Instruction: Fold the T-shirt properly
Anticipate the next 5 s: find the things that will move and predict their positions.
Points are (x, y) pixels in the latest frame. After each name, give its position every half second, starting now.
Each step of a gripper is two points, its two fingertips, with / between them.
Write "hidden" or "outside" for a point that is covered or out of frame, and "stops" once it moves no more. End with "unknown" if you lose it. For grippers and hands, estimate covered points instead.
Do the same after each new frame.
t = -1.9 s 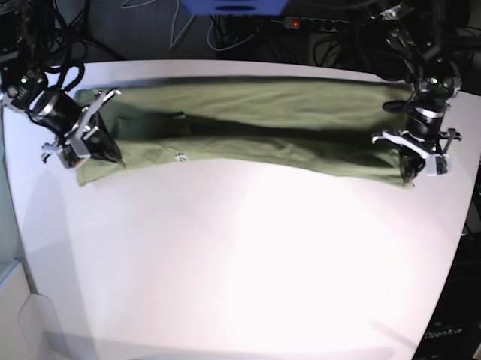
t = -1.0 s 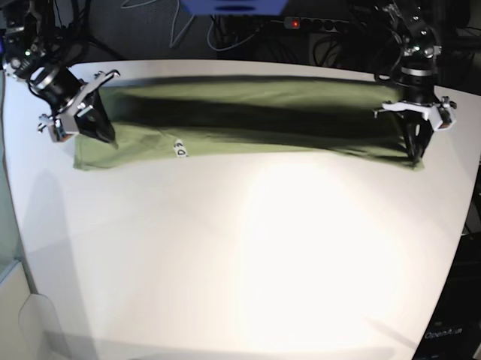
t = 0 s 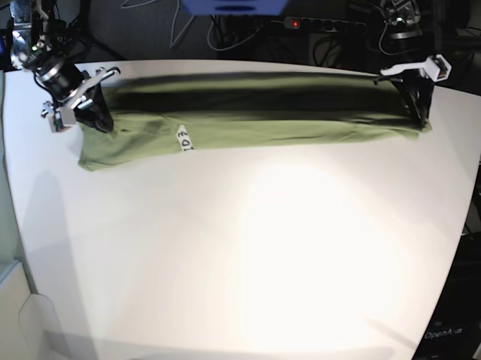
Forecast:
green T-shirt: (242, 112) (240, 110) (239, 110) (239, 110) (239, 111) (237, 116) stops
robot's left gripper: (418, 124)/(417, 124) (420, 114)/(412, 117) (426, 116)/(406, 122) (417, 117)/(396, 123) (402, 112)/(381, 116) (400, 139)/(379, 142) (402, 150)/(381, 153) (403, 149)/(382, 152) (400, 149)/(382, 151) (401, 148)/(383, 151) (419, 151)/(400, 154)
robot's right gripper: (110, 134)/(108, 134) (110, 133)/(109, 134) (110, 133)/(109, 134) (110, 137)/(109, 138) (110, 137)/(109, 138) (108, 136)/(107, 136) (113, 123)/(112, 123) (123, 112)/(108, 117) (115, 116)/(99, 121) (97, 134)/(88, 136) (90, 138)/(89, 138)

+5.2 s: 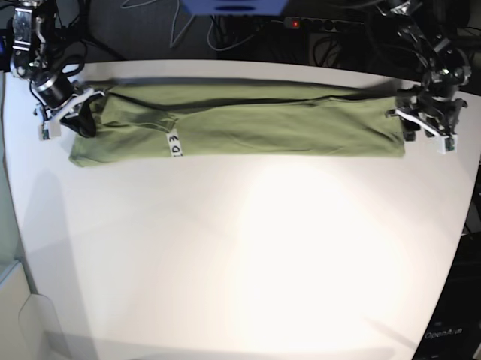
green T-shirt: (237, 120) (238, 120) (238, 122) (238, 124) (234, 127) (218, 129) (208, 129) (207, 128) (206, 128) (204, 128) (202, 128)
robot's left gripper: (423, 137)/(404, 139) (416, 135)/(397, 135) (408, 132)/(390, 133) (393, 135)/(390, 135) (387, 155)/(384, 154) (350, 168)/(347, 166) (271, 154)/(268, 152) (252, 150)/(250, 147) (240, 154)/(238, 151) (238, 149)/(236, 146) (223, 144)/(216, 130)
robot's right gripper: (93, 138)/(92, 138) (95, 138)/(93, 139) (95, 138)/(94, 138) (95, 139)/(94, 139) (106, 142)/(105, 142) (106, 144)/(105, 144) (108, 144)/(107, 144) (112, 144)/(110, 144) stops

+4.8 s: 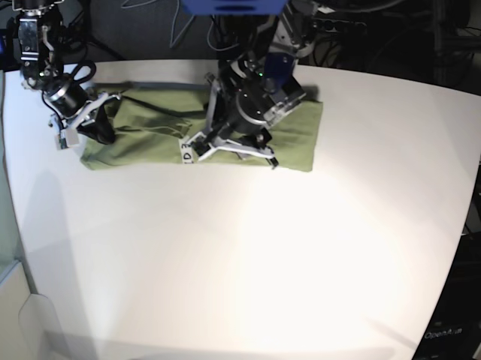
green T-shirt: (202, 128) (201, 128) (191, 128) (193, 128) (195, 127) (197, 126) (198, 126) (199, 127) (205, 128) (225, 130) (242, 134)
robot's left gripper: (231, 149)/(221, 133) (259, 150)/(258, 149) (288, 136)/(287, 136) (296, 134)/(295, 133) (296, 129)/(295, 129) (298, 123)/(297, 123) stops
robot's right gripper: (112, 144)/(111, 144) (112, 144)/(111, 144) (109, 147)/(107, 147) (84, 151)/(83, 151) (110, 138)/(80, 146) (109, 136)/(80, 142) (110, 134)/(83, 138) (109, 136)/(107, 137) (107, 156)/(104, 157) (181, 131)/(179, 133) (240, 139)/(237, 141)

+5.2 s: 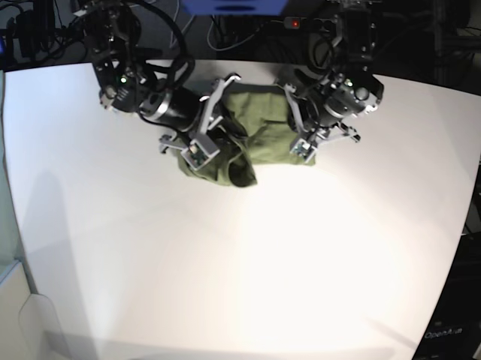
green T-shirt: (247, 136) (255, 134) (262, 133) (268, 132) (269, 133) (272, 134) (277, 134) (282, 132) (290, 127) stops
robot's left gripper: (298, 124)/(297, 123) (321, 132)/(321, 131) (368, 112)/(368, 112) (335, 120)/(334, 120) (334, 137)/(333, 136) (346, 139)/(345, 138) (358, 135)/(357, 135) (357, 135)/(356, 135) (357, 134)/(356, 134) (360, 128)/(359, 127) (358, 123)/(357, 123)
robot's right gripper: (245, 139)/(242, 141) (244, 139)/(242, 141) (244, 139)/(242, 141) (275, 136)/(273, 139) (291, 130)/(288, 133) (301, 127)/(299, 130) (316, 129)/(314, 132) (313, 127)/(311, 130) (329, 114)/(327, 117) (333, 107)/(315, 139) (328, 115)/(310, 151)

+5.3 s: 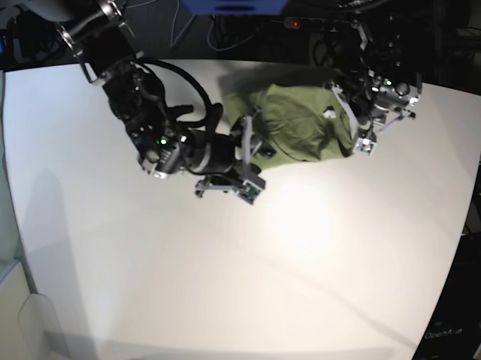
green T-shirt: (292, 124) (277, 130) (266, 135) (264, 135) (254, 140) (233, 157) (219, 160) (213, 159) stops
robot's left gripper: (355, 114)/(354, 114) (329, 153)/(328, 153) (373, 178)/(372, 178) (352, 106)/(351, 106) (317, 143)/(316, 143) (284, 194)/(283, 194) (238, 216)/(237, 216) (283, 218)/(283, 218) (374, 148)/(373, 147) (376, 67)/(376, 66) (312, 12)/(311, 11)
robot's right gripper: (275, 153)/(262, 169) (226, 147)/(226, 148) (159, 178)/(159, 178) (162, 183)/(162, 183) (163, 154)/(163, 154) (162, 120)/(162, 120) (165, 97)/(165, 97) (157, 111)/(156, 111) (126, 107)/(126, 107) (100, 51)/(100, 51) (126, 5)/(126, 5)

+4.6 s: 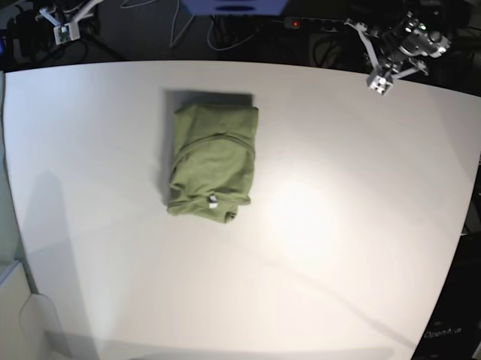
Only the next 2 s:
robot's left gripper: (366, 59)/(365, 58) (305, 10)/(304, 10) (289, 22)/(289, 22) (307, 20)/(306, 19) (314, 31)/(314, 31)
robot's right gripper: (96, 35)/(96, 35) (133, 2)/(133, 2) (166, 25)/(166, 25) (158, 24)/(158, 24) (144, 27)/(144, 27)

